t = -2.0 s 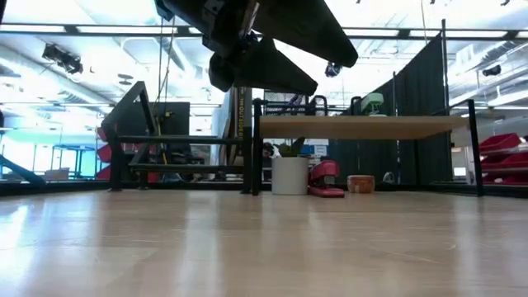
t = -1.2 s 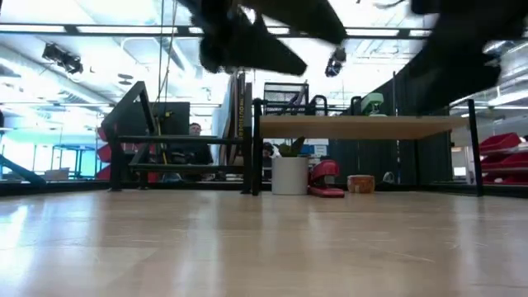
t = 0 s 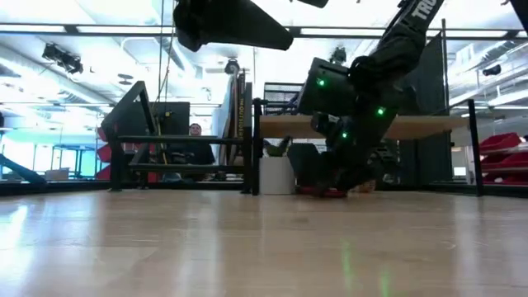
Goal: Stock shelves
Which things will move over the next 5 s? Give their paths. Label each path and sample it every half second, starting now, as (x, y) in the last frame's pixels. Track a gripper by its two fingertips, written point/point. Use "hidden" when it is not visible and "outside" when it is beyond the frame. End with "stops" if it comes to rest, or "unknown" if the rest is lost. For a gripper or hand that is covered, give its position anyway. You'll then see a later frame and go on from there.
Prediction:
red stapler: (322, 179) (363, 177) (373, 178) (379, 178) (379, 179) (310, 161) (172, 137) (58, 168) (52, 177) stops
left gripper: (291, 41)/(324, 3) (299, 32)/(326, 0) outside outside outside outside outside outside outside outside outside
right gripper: (316, 195)/(337, 191) (381, 191)/(394, 183) (407, 179)/(420, 172) (407, 179)/(426, 173) (374, 195)/(400, 189) (313, 165)/(330, 160) (196, 117)/(211, 120) (41, 172)/(59, 173) (53, 185)/(89, 180) (218, 144)/(245, 150) (383, 104)/(402, 120)

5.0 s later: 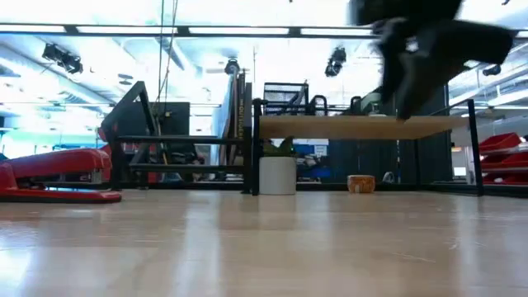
red stapler: (54, 177) (54, 177) (54, 177) (54, 177) (54, 177) (54, 177) (54, 177) (54, 177) (61, 176) (66, 176) (66, 176)
mint green stapler: (371, 106) (371, 106) (371, 106) (374, 106) (384, 101) (324, 39) (184, 8) (34, 94) (15, 167) (23, 181) (23, 181)
right gripper: (383, 104)/(402, 120) (404, 96)/(414, 99) (365, 91)/(393, 91) (365, 104)/(388, 102) (379, 93)/(393, 91) outside outside (43, 69)/(50, 74) (9, 135)/(32, 144) (130, 163)/(165, 180) (304, 159)/(329, 182)

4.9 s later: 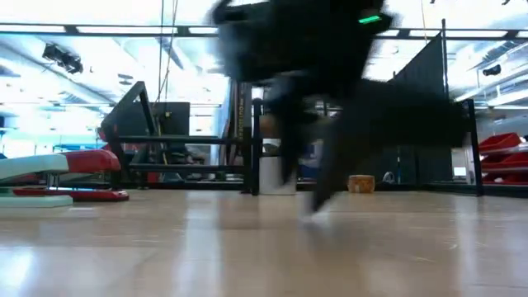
pale lavender pen: hidden (292, 100) (292, 100) (292, 100) (292, 100) (293, 100) (350, 99) (407, 98) (459, 145) (488, 181) (483, 198)
right gripper: (285, 183)/(314, 212) (383, 61)/(389, 63) (342, 21)/(351, 33) (299, 72)/(313, 85) (299, 82)/(309, 92) (301, 81)/(304, 84) (339, 73)/(346, 78) (378, 64)/(388, 71) (422, 120)/(431, 125) (415, 121)/(430, 127) (334, 57)/(360, 68)

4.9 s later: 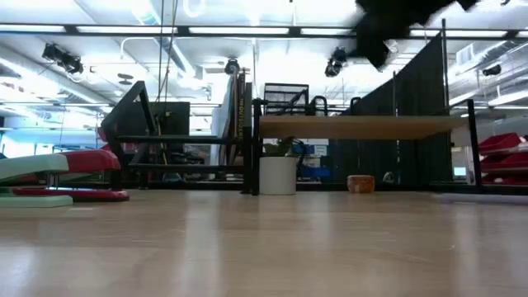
dark blue pen: (290, 104) (290, 104) (290, 104) (291, 99) (296, 77) (319, 65) (416, 93) (493, 123) (491, 158) (487, 187) (482, 199)
right gripper: (346, 56)/(379, 68) (296, 65)/(306, 72) (298, 87)/(306, 92) (298, 88)/(302, 89) (303, 60)/(308, 61) (322, 43)/(327, 44) (395, 69)/(401, 68) (452, 98)/(459, 96) (443, 142)/(453, 141) (419, 158)/(431, 156) (377, 115)/(386, 113)

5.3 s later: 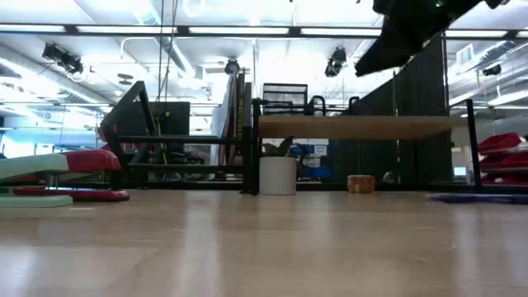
black mesh desk organizer: (309, 104) (309, 104) (313, 102) (320, 94) (325, 89) (322, 100) (323, 97) (330, 80) (343, 50) (433, 42) (516, 145)
right gripper: (356, 71)/(358, 76) (345, 85)/(348, 88) (345, 109)/(352, 110) (349, 83)/(356, 84) (353, 66)/(359, 67) (351, 88)/(356, 90) (334, 89)/(339, 90) (332, 82)/(339, 83) (342, 51)/(351, 53) outside outside

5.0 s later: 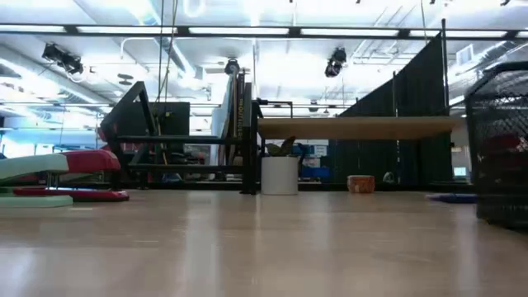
light blue book: (222, 125) (222, 125) (222, 125) (222, 125) (222, 125) (222, 125) (222, 125) (221, 126) (209, 131) (195, 139) (189, 143)
white-covered book: (231, 122) (231, 122) (231, 122) (231, 122) (231, 122) (231, 122) (232, 122) (234, 122) (234, 122) (226, 125) (212, 133)
left gripper: outside outside outside outside outside (198, 103)/(219, 101) (203, 124)/(231, 124) (208, 111)/(235, 107) (210, 116)/(237, 108) (187, 124)/(213, 121) (187, 126)/(199, 124)
right gripper: outside outside outside (418, 15)/(425, 15) (404, 24)/(411, 24) stops

